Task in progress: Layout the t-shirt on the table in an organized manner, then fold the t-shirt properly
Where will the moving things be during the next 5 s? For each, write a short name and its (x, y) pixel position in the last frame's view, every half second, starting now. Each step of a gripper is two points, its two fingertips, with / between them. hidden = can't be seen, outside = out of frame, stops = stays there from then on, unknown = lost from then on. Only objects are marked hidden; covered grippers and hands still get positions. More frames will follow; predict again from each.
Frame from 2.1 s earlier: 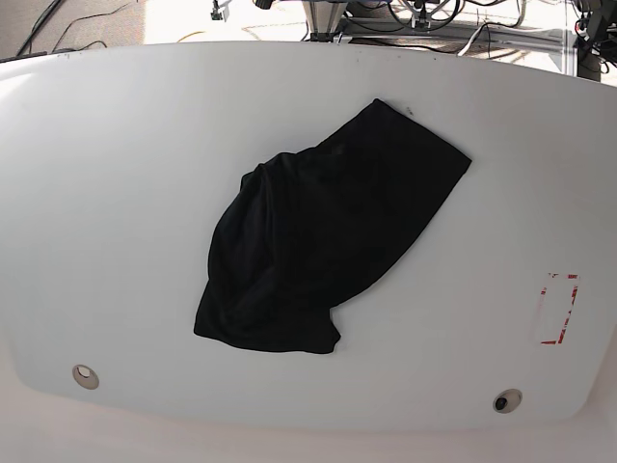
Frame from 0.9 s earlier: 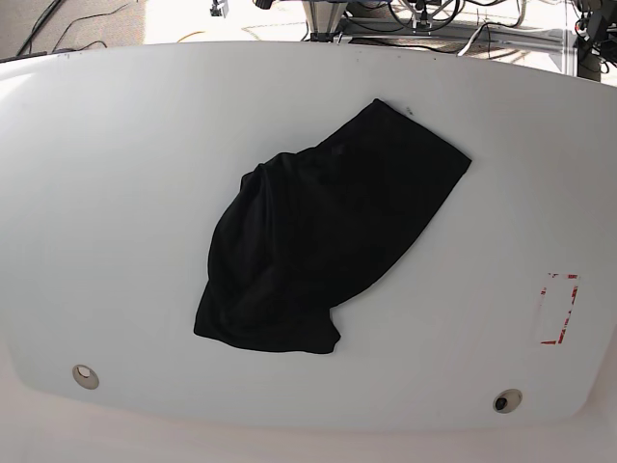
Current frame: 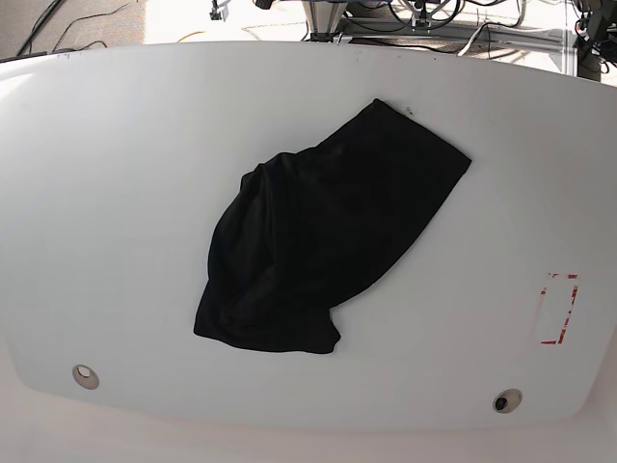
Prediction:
robot's left gripper: (419, 2)/(418, 2) outside outside outside outside outside outside outside (491, 1)/(490, 1) (494, 22)/(493, 21) (491, 39)/(490, 39)
robot's right gripper: outside outside outside outside outside outside outside outside outside outside (200, 10)/(197, 11)

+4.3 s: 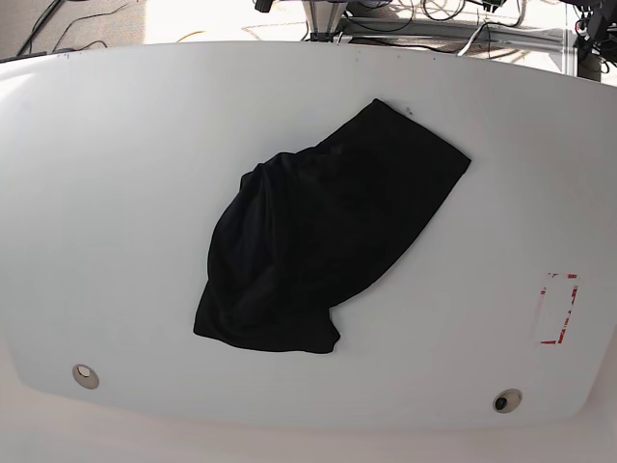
robot's left gripper: (494, 17)/(493, 17) (487, 33)/(486, 32) (501, 61)/(500, 60) (498, 98)/(497, 97) (506, 136)/(504, 136) (518, 159)/(505, 159) (534, 174)/(496, 174) (533, 173)/(496, 173) (526, 173)/(488, 172) stops
robot's right gripper: outside (201, 3)/(198, 3) (205, 30)/(201, 31) (209, 79)/(206, 79) (238, 133)/(231, 135) (281, 142)/(254, 153) (290, 157)/(251, 173) (295, 175)/(258, 196) (290, 192)/(256, 211) (280, 199)/(266, 207) (272, 216)/(269, 217)

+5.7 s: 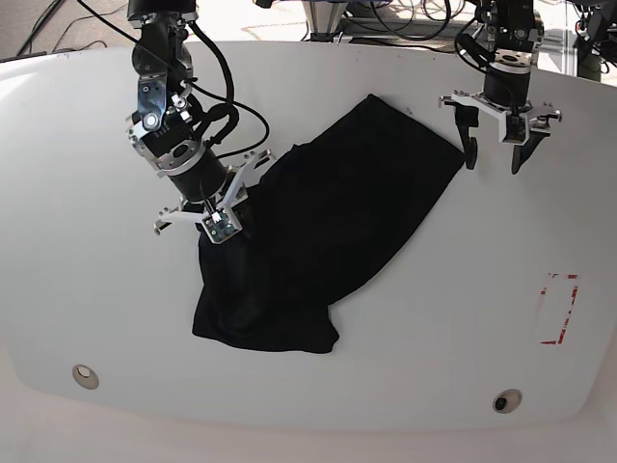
black t-shirt: (317, 231) (303, 227) (295, 225) (294, 225) (294, 225) (292, 224) (291, 224) (291, 224) (291, 224) (291, 224) (293, 229)
robot's left gripper: (512, 174)/(474, 170) (501, 175)/(464, 171) (462, 168)/(425, 159) (424, 164)/(388, 151) (417, 162)/(401, 157) (413, 157)/(402, 154) (434, 154)/(403, 144) (441, 145)/(412, 135) (419, 139)/(391, 127) (409, 153)/(381, 143) (403, 157)/(402, 156)
robot's right gripper: (250, 238)/(247, 240) (225, 260)/(221, 262) stops

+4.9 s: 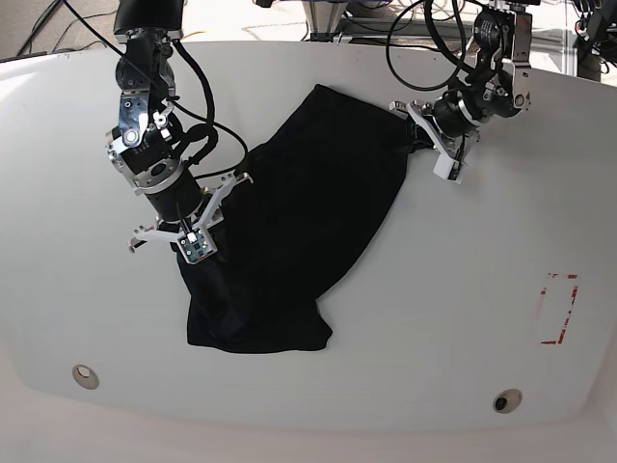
black t-shirt: (291, 224) (302, 250) (313, 275) (325, 307) (336, 360) (323, 408) (336, 397) (383, 354) (406, 320) (408, 309) (413, 301)
robot's left gripper: (400, 153)/(399, 153) (414, 166)/(414, 166) (448, 244)/(447, 244) (502, 314)/(502, 313) (542, 381)/(541, 381) (570, 458)/(570, 458) outside outside (563, 375)/(562, 375) (555, 260)/(555, 260) (573, 215)/(573, 215)
robot's right gripper: (223, 262)/(219, 264) (220, 264)/(217, 266) (194, 312)/(191, 313) (187, 345)/(184, 347) (178, 394)/(174, 395) (165, 457)/(161, 458) outside outside (174, 356)/(173, 356) (210, 262)/(210, 263) (228, 284)/(210, 290)

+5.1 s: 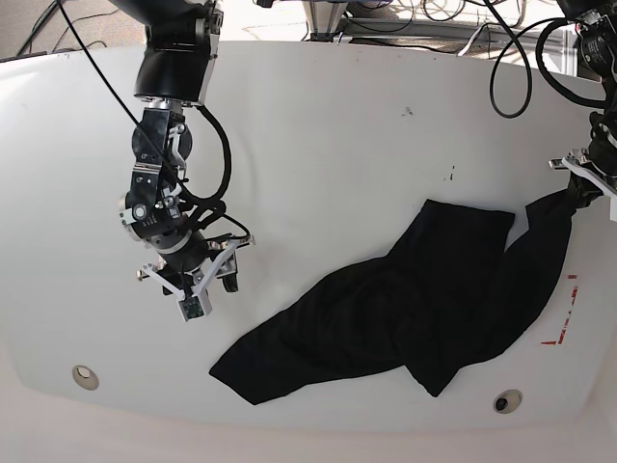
black t-shirt: (415, 300) (415, 298) (415, 297) (415, 296) (415, 296) (415, 296) (414, 296) (414, 296) (414, 296) (414, 296) (400, 295)
robot's left gripper: (575, 212)/(575, 212) (577, 199)/(577, 199) (577, 191)/(576, 191) (576, 191)/(576, 191) (576, 191)/(575, 191) (575, 191)/(574, 191) (575, 191)/(574, 191) (566, 190)/(566, 190) (566, 190)/(566, 190) (565, 191)/(565, 191) (566, 204)/(566, 204)
robot's right gripper: (234, 290)/(210, 296) (255, 320)/(232, 321) (283, 313)/(262, 312) (314, 293)/(293, 291) (329, 293)/(309, 291) (331, 293)/(312, 291) (331, 293)/(311, 290) (337, 301)/(317, 298) (340, 299)/(321, 296) (331, 293)/(331, 293) (306, 306)/(305, 306)

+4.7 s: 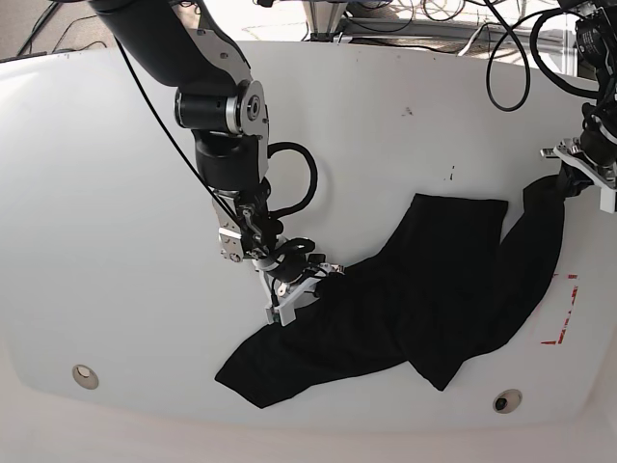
black t-shirt: (413, 297) (392, 293) (358, 279) (352, 290) (303, 333) (304, 386) (310, 393) (297, 347) (307, 267) (307, 240) (310, 224)
robot's left gripper: (566, 199)/(566, 199) (570, 222)/(570, 222) (586, 278)/(585, 278) outside outside outside outside outside (615, 258)/(615, 258) (614, 204)/(614, 204) (615, 179)/(615, 179)
robot's right gripper: (329, 296)/(329, 296) (282, 309)/(281, 309) (219, 341)/(218, 341) (173, 363)/(172, 363) (115, 424)/(113, 424) outside outside (70, 393)/(69, 393) (128, 277)/(127, 277) (155, 210)/(154, 210) (159, 178)/(158, 178)

